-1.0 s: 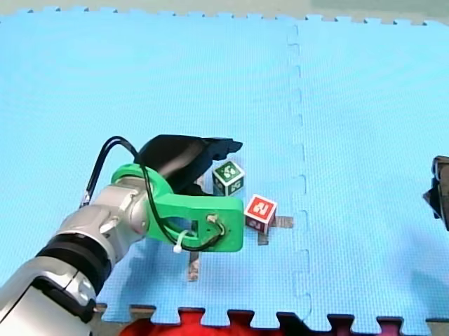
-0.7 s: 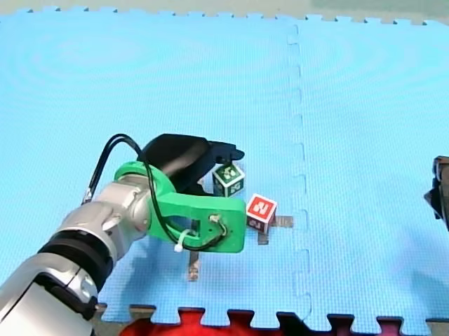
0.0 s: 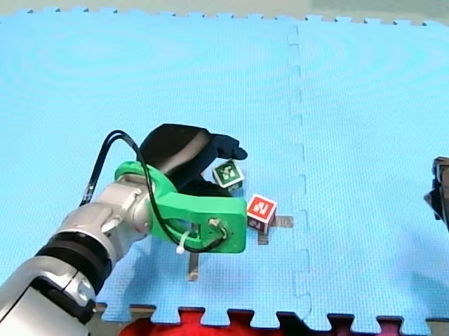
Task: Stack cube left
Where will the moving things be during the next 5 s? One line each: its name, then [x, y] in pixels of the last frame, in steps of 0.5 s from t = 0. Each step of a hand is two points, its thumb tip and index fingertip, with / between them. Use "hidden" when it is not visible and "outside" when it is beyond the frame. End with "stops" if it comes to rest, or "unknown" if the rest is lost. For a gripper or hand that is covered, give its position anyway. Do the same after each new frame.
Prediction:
green cube: [228, 177] [237, 157] [241, 146] hidden hidden [258, 194] [255, 195] [255, 191] [261, 180] [262, 178] [261, 186]
left robot hand: [230, 195]/[246, 155] [237, 179]/[258, 135] [239, 170]/[264, 125] [240, 186]/[266, 146] [245, 203]/[271, 166] [252, 212]/[279, 173] [248, 213]/[277, 175] [249, 210]/[277, 171] [255, 201]/[285, 160] [256, 199]/[287, 158] [255, 206]/[286, 166]
right robot hand: [448, 232]/[447, 225] [448, 234]/[446, 228] [448, 236]/[446, 232] [448, 236]/[446, 231] [448, 235]/[446, 231] [448, 236]/[441, 231] [448, 236]/[436, 229] [448, 236]/[434, 227] stops

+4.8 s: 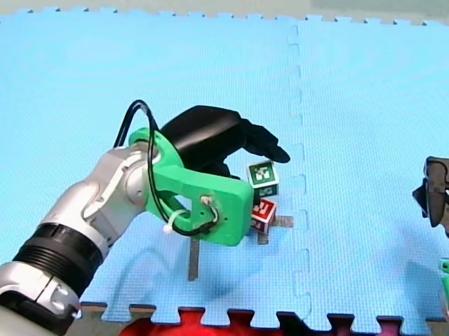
green cube: [263, 179] [259, 195] [257, 200] [255, 200] [255, 192] stops
left robot hand: [257, 200]/[288, 160] [252, 216]/[283, 176] [249, 218]/[280, 181] [247, 218]/[278, 181] [252, 220]/[282, 148] [255, 218]/[282, 128] [253, 211]/[279, 126] [213, 167]/[234, 66] [171, 169]/[180, 89] [189, 162]/[207, 122] [215, 170]/[211, 126]
right robot hand: [448, 236]/[434, 225] [448, 235]/[436, 225] [448, 237]/[433, 225] [446, 239]/[429, 225] [443, 238]/[425, 224] [440, 237]/[422, 223] [436, 234]/[417, 221] [441, 240]/[423, 226] [447, 240]/[430, 228] [446, 242]/[429, 228] [448, 238]/[437, 229]

